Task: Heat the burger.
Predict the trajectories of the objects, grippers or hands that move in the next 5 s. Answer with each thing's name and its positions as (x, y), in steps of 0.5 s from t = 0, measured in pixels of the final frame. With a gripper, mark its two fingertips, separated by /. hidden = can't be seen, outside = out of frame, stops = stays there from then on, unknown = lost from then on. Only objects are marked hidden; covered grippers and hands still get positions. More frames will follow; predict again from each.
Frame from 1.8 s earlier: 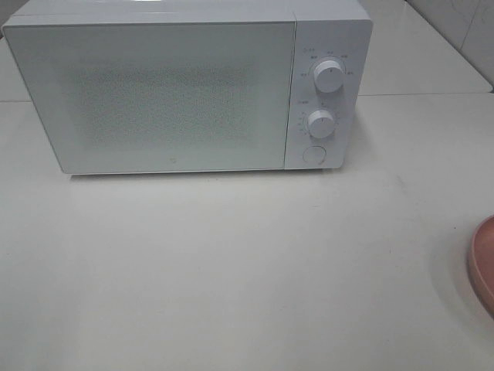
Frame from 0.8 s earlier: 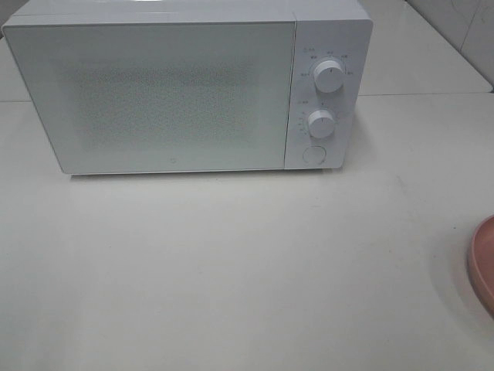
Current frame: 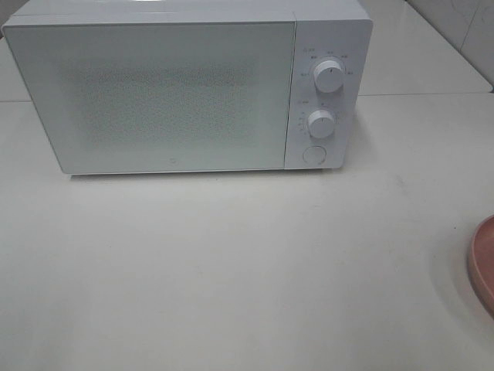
black robot gripper: outside outside (465, 59)/(472, 43) (430, 113)/(431, 80) (367, 139)/(378, 99) (322, 179)/(337, 138) (306, 184)/(322, 148) (340, 154)/(348, 143) (343, 162)/(349, 157) (335, 174)/(340, 169) (316, 164)/(321, 159)

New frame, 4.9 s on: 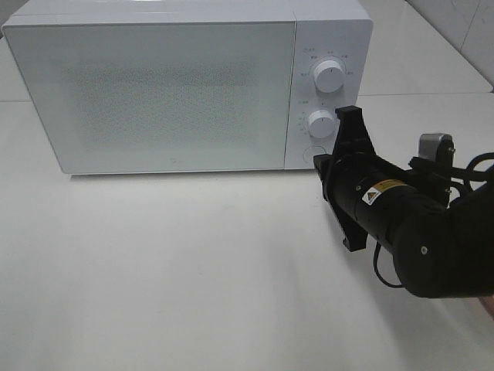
white microwave door: (161, 99) (161, 99) (161, 99) (161, 99) (161, 99) (161, 99) (146, 120) (122, 155) (110, 165) stops
black robot gripper: (317, 164)/(322, 159) (313, 164)/(318, 160) (311, 161)/(316, 157) (312, 158)/(316, 154) (311, 157)/(315, 153) (309, 156)/(313, 153) (308, 157)/(312, 153) (307, 158)/(311, 155) (312, 154)/(316, 150) (325, 149)/(329, 144) (331, 160)/(335, 155)

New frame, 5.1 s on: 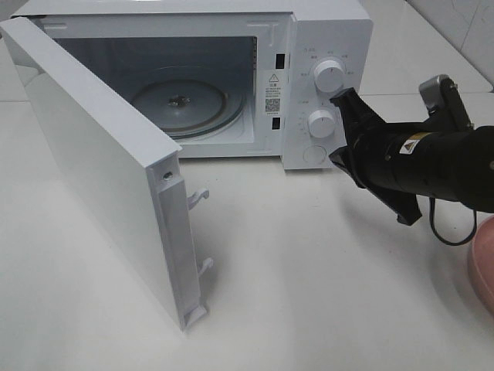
black robot gripper: (332, 159)/(336, 155) (325, 164)/(329, 155) (351, 205)/(348, 175) (401, 240)/(393, 194) (445, 262)/(435, 213) (461, 287)/(462, 240) (450, 311)/(472, 264) (475, 299)/(481, 278) (489, 288)/(490, 276) (492, 275)/(492, 265) (492, 266)/(492, 257)

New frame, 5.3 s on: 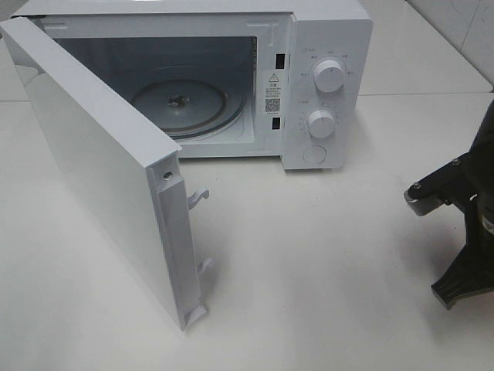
pink plate: hidden hidden (492, 213) (485, 200) (459, 192) (405, 191) (356, 192) (327, 199) (298, 206) (276, 203) (257, 181)
burger: hidden hidden hidden hidden (468, 165) (403, 158) (344, 153) (314, 161) (283, 169) (260, 167) (242, 144)
black robot gripper: (492, 261)/(492, 252) (492, 254)/(492, 244) (492, 261)/(492, 251) (490, 242)/(492, 231) (472, 220)/(475, 207) (433, 193)/(435, 175) (397, 172)/(398, 151) (376, 176)/(375, 157) (354, 181)/(352, 162) (336, 175)/(333, 157) (317, 150)/(314, 132)

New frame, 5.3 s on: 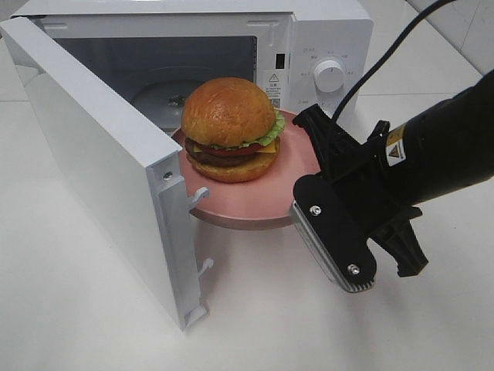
pink plate: (246, 167) (227, 153) (206, 138) (190, 124) (182, 115) (178, 107) (180, 104) (184, 104) stops
burger: (232, 130) (213, 118) (195, 104) (179, 96) (171, 89) (170, 79) (173, 74) (177, 75) stops
black robot gripper: (305, 134)/(302, 117) (276, 120)/(273, 103) (250, 104)/(247, 88) (229, 95)/(226, 80) (215, 92)/(213, 77) (207, 85)/(205, 70) (203, 81)/(201, 65) (201, 81)/(199, 66) (200, 89)/(199, 63) (200, 122)/(200, 55) (202, 136)/(203, 49)

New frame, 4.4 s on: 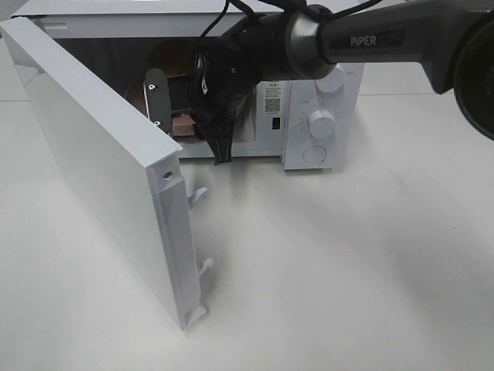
black robot gripper: (200, 120)/(199, 56) (202, 133)/(202, 50) (212, 142)/(215, 46) (227, 149)/(234, 44) (247, 152)/(260, 37) (274, 159)/(318, 34) (322, 173)/(390, 36) outside outside outside outside

